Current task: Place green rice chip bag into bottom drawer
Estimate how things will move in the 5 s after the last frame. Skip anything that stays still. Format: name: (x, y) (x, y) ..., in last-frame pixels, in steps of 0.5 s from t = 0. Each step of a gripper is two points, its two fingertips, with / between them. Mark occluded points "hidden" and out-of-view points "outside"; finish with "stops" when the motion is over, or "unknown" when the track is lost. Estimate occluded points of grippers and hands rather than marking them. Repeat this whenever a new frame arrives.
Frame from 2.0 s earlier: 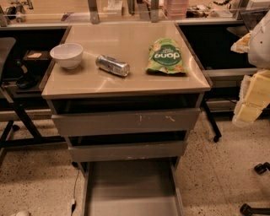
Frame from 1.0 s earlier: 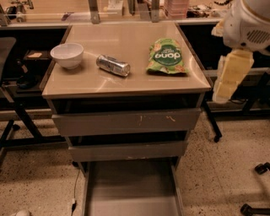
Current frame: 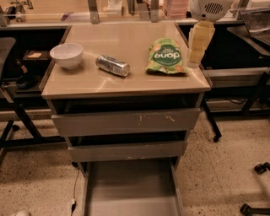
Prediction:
robot gripper with yellow fingers: (192, 66)/(190, 9) (190, 62)/(190, 12) (187, 58)/(190, 14) (184, 56)/(189, 17) (182, 56)/(185, 18) (181, 56)/(182, 20) (181, 59)/(182, 24) (177, 64)/(178, 29) (172, 68)/(173, 34) (168, 71)/(169, 37) (165, 74)/(167, 40)

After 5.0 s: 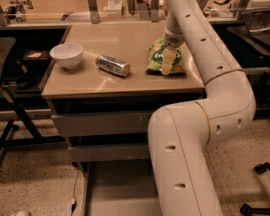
green rice chip bag: (166, 57) (166, 57) (166, 57) (166, 56) (166, 56) (168, 53) (175, 49) (175, 46) (175, 47) (175, 52) (176, 53)
robot gripper with yellow fingers: (165, 74)/(167, 40) (166, 74)/(167, 42) (166, 73)/(167, 46) (166, 69)/(167, 54) (166, 68)/(167, 57) (169, 63)/(170, 53) (174, 56)/(175, 48) (174, 53)/(175, 45) (174, 54)/(175, 46) (175, 57)/(174, 50) (175, 58)/(175, 51)

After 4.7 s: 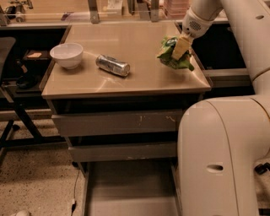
green rice chip bag: (175, 53) (176, 53) (177, 53) (177, 62) (177, 71) (176, 80) (176, 89) (177, 95) (179, 98) (180, 113) (180, 128)
robot gripper with yellow fingers: (175, 58)/(174, 51) (175, 58)/(175, 51) (176, 58)/(175, 51) (176, 67)/(175, 60) (176, 77)/(175, 69) (176, 86)/(175, 78) (175, 96)/(174, 88) (176, 103)/(175, 94) (178, 105)/(177, 97) (179, 119)/(177, 111) (179, 133)/(178, 125)

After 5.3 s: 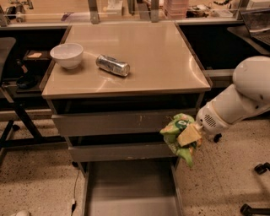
green rice chip bag: (181, 138) (169, 152) (164, 159) (162, 163) (159, 169) (157, 175) (153, 181) (151, 185) (147, 187) (141, 189) (139, 190)
robot gripper with yellow fingers: (180, 143)/(178, 135) (168, 157)/(167, 149) (163, 163)/(162, 156) (160, 167)/(159, 160) (158, 172)/(157, 166) (155, 177)/(154, 171) (150, 182)/(149, 177) (148, 186)/(147, 180) (144, 187)/(143, 182) (138, 188)/(138, 184) (135, 189)/(135, 185)

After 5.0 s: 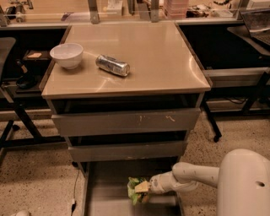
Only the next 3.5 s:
green rice chip bag: (139, 190) (139, 191) (138, 191) (138, 191) (137, 193) (134, 196) stops
robot gripper with yellow fingers: (135, 189)/(135, 185) (135, 189)/(135, 185) (134, 189)/(134, 185) (134, 189)/(134, 184) (132, 189)/(133, 184) (131, 188)/(132, 183) (137, 185)/(139, 182) (151, 183)/(153, 181)

